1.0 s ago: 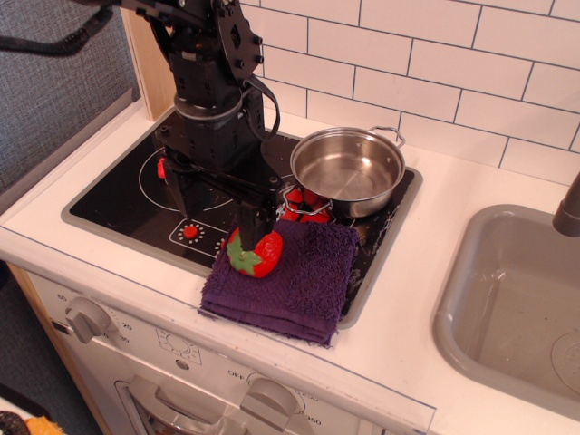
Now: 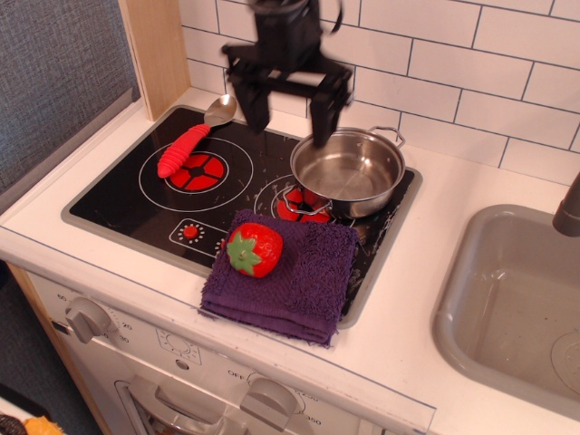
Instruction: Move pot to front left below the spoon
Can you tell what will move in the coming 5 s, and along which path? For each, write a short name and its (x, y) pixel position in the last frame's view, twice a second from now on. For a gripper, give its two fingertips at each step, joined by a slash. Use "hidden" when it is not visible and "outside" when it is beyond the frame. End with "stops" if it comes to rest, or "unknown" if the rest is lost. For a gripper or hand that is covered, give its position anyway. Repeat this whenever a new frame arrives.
silver metal pot: (347, 171) (347, 172) (348, 172) (347, 172) (285, 125) (156, 171) (115, 189) (103, 198) (95, 204) (103, 206) (107, 208)
red-handled spoon: (196, 137) (196, 137) (196, 137) (196, 137) (196, 137) (198, 138) (208, 141) stops
black robot gripper: (258, 130)/(320, 145) (275, 139)/(324, 151) (287, 169)/(317, 179) (287, 172)/(300, 176) (228, 132)/(239, 136) (105, 179)/(116, 182) (62, 198)/(73, 203) (44, 204)/(66, 210) (23, 204)/(70, 215) (43, 193)/(91, 210) (53, 176)/(103, 198)

